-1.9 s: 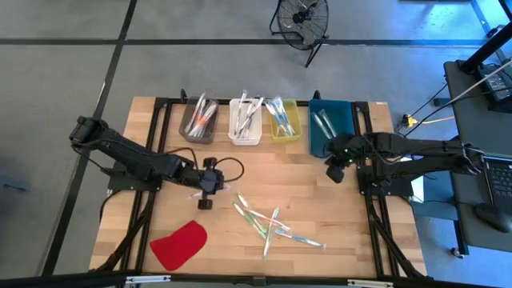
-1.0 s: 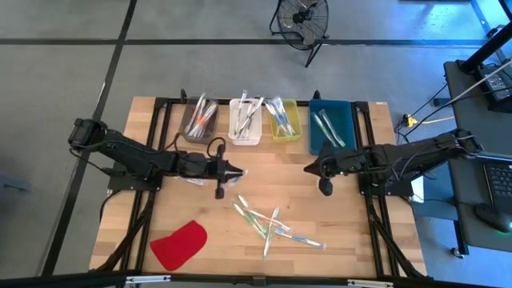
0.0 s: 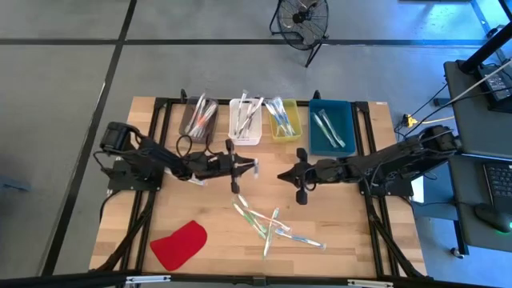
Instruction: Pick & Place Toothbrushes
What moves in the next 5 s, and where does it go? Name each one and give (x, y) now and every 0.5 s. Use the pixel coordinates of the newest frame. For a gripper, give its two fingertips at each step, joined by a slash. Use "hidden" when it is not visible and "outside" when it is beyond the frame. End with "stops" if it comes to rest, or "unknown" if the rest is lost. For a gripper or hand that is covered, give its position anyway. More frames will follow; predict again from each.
blue wrapped toothbrush: (256, 169) (257, 168) (258, 167) (258, 166) (258, 167) (258, 167) (260, 168) (271, 145) (282, 122) (291, 104) (292, 98)
robot's left gripper: (258, 162)/(258, 163) (259, 162)/(259, 163) (258, 160)/(258, 161) (258, 160)/(258, 162) (258, 162)/(258, 163) (258, 161)/(259, 164) (258, 158)/(260, 169) stops
robot's right gripper: (278, 177)/(278, 176) (270, 177)/(271, 170) (258, 178)/(260, 165) (255, 177)/(256, 171) (256, 175)/(256, 173) (256, 175)/(257, 174) (260, 176)/(260, 175) (274, 165)/(275, 164) (281, 136)/(282, 135) (289, 114)/(290, 113) (290, 105)/(292, 104)

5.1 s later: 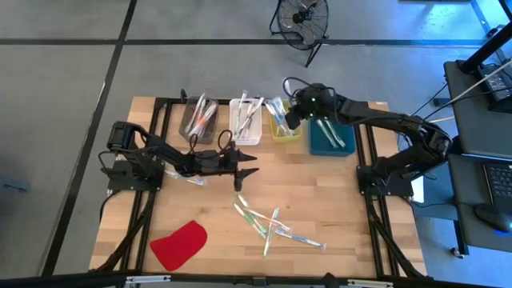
blue wrapped toothbrush: (291, 98) (286, 107) (284, 110) (286, 109) (285, 111) (284, 114) stops
robot's left gripper: (258, 160)/(259, 169) (249, 157)/(252, 166) (243, 164)/(245, 173) (242, 164)/(245, 173) (242, 164)/(245, 173) (242, 164)/(244, 173) (241, 165)/(243, 174) (240, 165)/(243, 174) (237, 169)/(240, 178) (225, 170)/(227, 180) (213, 175)/(213, 185)
robot's right gripper: (290, 108)/(291, 107) (286, 119)/(287, 119) (286, 123)/(287, 122) (286, 121)/(287, 120) (285, 122)/(286, 121) (284, 123)/(286, 122) (282, 124)/(287, 121) (283, 120)/(289, 117) (288, 133)/(291, 130) (287, 150)/(288, 148) (284, 170)/(284, 169)

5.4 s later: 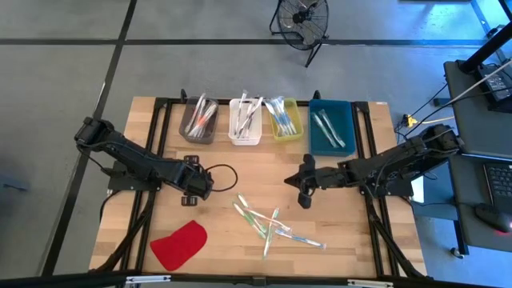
blue wrapped toothbrush: hidden hidden (186, 178) (186, 178) (186, 178) (186, 177) (187, 177) (192, 180) (211, 176) (230, 172) (244, 166)
robot's left gripper: (198, 177)/(198, 187) (192, 175)/(192, 184) (196, 175)/(196, 185) (195, 178)/(194, 187) (194, 177)/(194, 187) (193, 177)/(194, 184) (193, 180)/(194, 181) (200, 180)/(200, 180) (221, 176)/(221, 177) (241, 173)/(241, 173) (253, 165)/(253, 165)

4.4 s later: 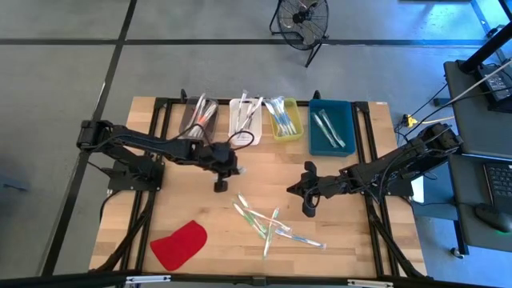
blue wrapped toothbrush: (227, 172) (241, 168) (252, 158) (262, 154) (268, 160) (270, 160) (270, 160) (272, 162) (275, 154) (279, 138) (286, 110)
robot's left gripper: (239, 173)/(239, 174) (251, 168)/(251, 168) (258, 153)/(258, 153) (267, 153)/(267, 153) (272, 162)/(272, 162) (273, 159)/(274, 160) (273, 159)/(274, 160) (273, 158)/(273, 164) (266, 153)/(269, 164) (252, 156)/(255, 165) (249, 165)/(252, 174)
robot's right gripper: (287, 191)/(287, 190) (286, 190)/(286, 189) (280, 182)/(281, 176) (273, 172)/(276, 161) (270, 171)/(273, 161) (269, 168)/(270, 161) (269, 167)/(270, 165) (271, 169)/(271, 167) (276, 166)/(276, 165) (281, 148)/(282, 146) (285, 118)/(287, 117)

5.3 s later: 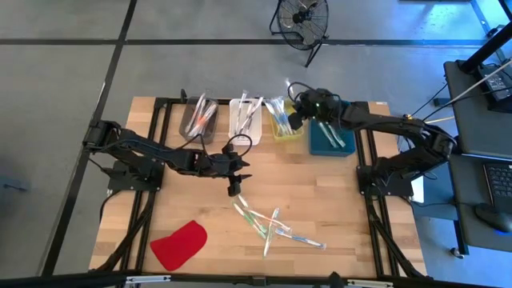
blue wrapped toothbrush: (290, 98) (284, 102) (284, 108) (283, 112) (281, 114) stops
robot's left gripper: (250, 166)/(252, 175) (250, 166)/(251, 175) (250, 166)/(251, 175) (248, 186)/(247, 195) (245, 202)/(242, 212) (249, 206)/(246, 215) (257, 207)/(254, 216) (256, 209)/(253, 217) (254, 209)/(252, 215) (252, 213)/(251, 215) (249, 209)/(248, 210)
robot's right gripper: (293, 106)/(295, 105) (286, 109)/(287, 108) (286, 115)/(287, 114) (286, 119)/(288, 118) (283, 122)/(288, 119) (282, 119)/(290, 114) (289, 116)/(296, 111) (294, 116)/(299, 113) (295, 120)/(299, 117) (297, 126)/(300, 123) (296, 135)/(300, 131)

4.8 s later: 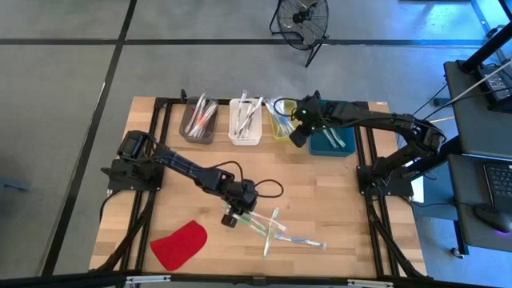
orange wrapped toothbrush: (263, 218) (263, 203) (245, 182) (227, 161) (220, 135) (209, 123) (204, 120) stops
robot's left gripper: (249, 212)/(248, 213) (246, 199)/(246, 201) (241, 185)/(241, 186) (230, 163)/(231, 164) (215, 143)/(216, 144) (204, 133)/(205, 134) (197, 130)/(198, 131) (194, 130)/(195, 131) (191, 129)/(195, 131) (190, 128)/(199, 133) (196, 124)/(206, 130)
robot's right gripper: (297, 131)/(300, 128) (301, 138)/(305, 133) (300, 145)/(303, 141) (301, 154)/(302, 151) (301, 163)/(302, 160) (300, 165)/(301, 163) (297, 169)/(298, 166) (297, 174)/(298, 172) (296, 192)/(297, 191) (293, 212)/(293, 210) (298, 221)/(298, 220)

